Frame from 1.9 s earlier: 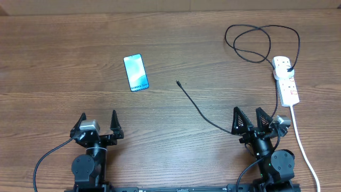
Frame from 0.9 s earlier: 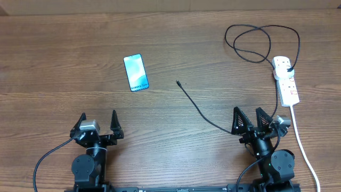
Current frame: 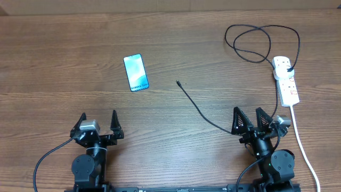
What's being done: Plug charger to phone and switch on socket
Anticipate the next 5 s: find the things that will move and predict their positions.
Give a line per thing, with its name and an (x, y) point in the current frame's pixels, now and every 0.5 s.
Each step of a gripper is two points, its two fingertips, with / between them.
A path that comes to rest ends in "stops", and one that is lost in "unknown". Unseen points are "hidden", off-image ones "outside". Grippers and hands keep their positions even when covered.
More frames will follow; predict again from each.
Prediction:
robot's left gripper: (86, 115)/(114, 112) (90, 114)/(117, 111) (85, 97)/(114, 93) (109, 66)/(137, 65) (127, 58)/(152, 57) (123, 69)/(147, 62) (127, 80)/(150, 74) (127, 80)/(149, 75) (126, 80)/(149, 77) (127, 83)/(150, 79) (126, 84)/(148, 79)

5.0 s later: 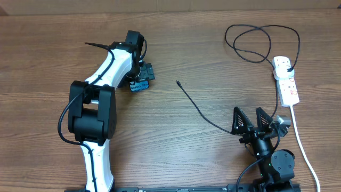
smartphone with blue screen: (136, 73) (136, 73) (136, 73) (135, 72) (135, 72) (135, 72) (135, 72) (136, 72) (137, 72) (139, 71) (143, 70)
robot's left gripper: (126, 84)/(148, 79) (127, 85)/(149, 79) (126, 87)/(149, 82) (127, 87)/(147, 83) (128, 87)/(147, 83) (129, 87)/(146, 83) (129, 87)/(146, 83) (129, 87)/(146, 83) (130, 86)/(146, 82) (133, 86)/(150, 81) (138, 82)/(155, 78)

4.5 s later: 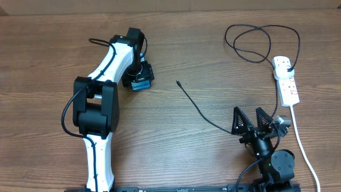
smartphone with blue screen: (139, 71) (143, 70) (147, 69) (148, 70) (150, 71) (153, 74) (158, 80) (163, 84) (165, 87) (167, 97) (167, 101)
robot's left gripper: (133, 86)/(150, 81) (138, 82)/(155, 78) (141, 82)/(158, 78) (142, 84)/(159, 80) (145, 85)/(162, 81) (148, 87)/(165, 83) (153, 93)/(170, 89) (161, 100)/(179, 94) (163, 97)/(180, 91) (168, 93)/(173, 92) (156, 88)/(181, 86)

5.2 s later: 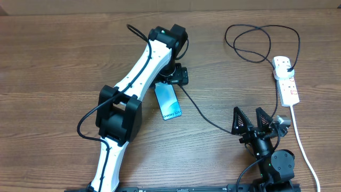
smartphone with blue screen: (167, 101) (167, 101) (167, 101) (168, 102) (168, 101) (169, 93) (168, 93) (168, 93) (167, 95) stops
robot's left gripper: (155, 89)/(180, 86) (155, 103)/(178, 101) (159, 107)/(182, 105) (160, 108)/(179, 105) (159, 108)/(179, 103) (159, 98)/(178, 94) (159, 97)/(177, 94) (159, 97)/(177, 94) (160, 97)/(177, 94) (158, 100)/(175, 97) (157, 101)/(175, 99)

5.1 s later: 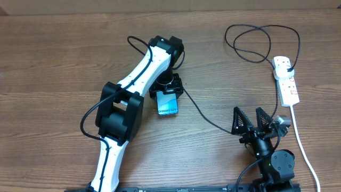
robot's left gripper: (158, 100)/(176, 98) (161, 103)/(179, 100) (160, 107)/(178, 102) (160, 107)/(178, 102) (167, 109)/(184, 100) (165, 107)/(182, 97) (165, 107)/(181, 97) (163, 102)/(179, 92) (162, 101)/(178, 91) (162, 101)/(177, 91) (160, 101)/(175, 90)
robot's right gripper: (237, 109)/(258, 109) (237, 109)/(258, 109) (237, 109)/(258, 109) (237, 109)/(258, 109) (237, 109)/(258, 109) (237, 109)/(258, 109) (237, 109)/(258, 109) (226, 116)/(237, 113) (209, 127)/(216, 125) (184, 108)/(200, 113) (171, 98)/(184, 104)

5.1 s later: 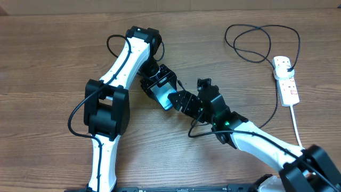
smartphone with blue screen: (163, 93) (164, 92) (167, 93) (171, 94) (178, 87) (186, 78) (182, 72) (178, 66) (175, 63) (166, 65) (163, 68)
robot's left gripper: (160, 101)/(175, 90) (160, 99)/(174, 88) (164, 99)/(178, 88) (161, 99)/(181, 84) (147, 83)/(172, 71) (149, 97)/(172, 88) (148, 90)/(170, 85) (153, 72)/(173, 65) (152, 77)/(162, 69) (161, 70)/(165, 62) (163, 70)/(163, 61)
robot's right gripper: (170, 96)/(182, 102) (171, 95)/(178, 101) (171, 95)/(176, 99) (174, 98)/(174, 98) (192, 86)/(192, 86) (192, 82)/(192, 82) (188, 79)/(188, 79) (185, 73)/(185, 73) (186, 62)/(186, 62) (173, 70)/(173, 70) (167, 78)/(167, 78)

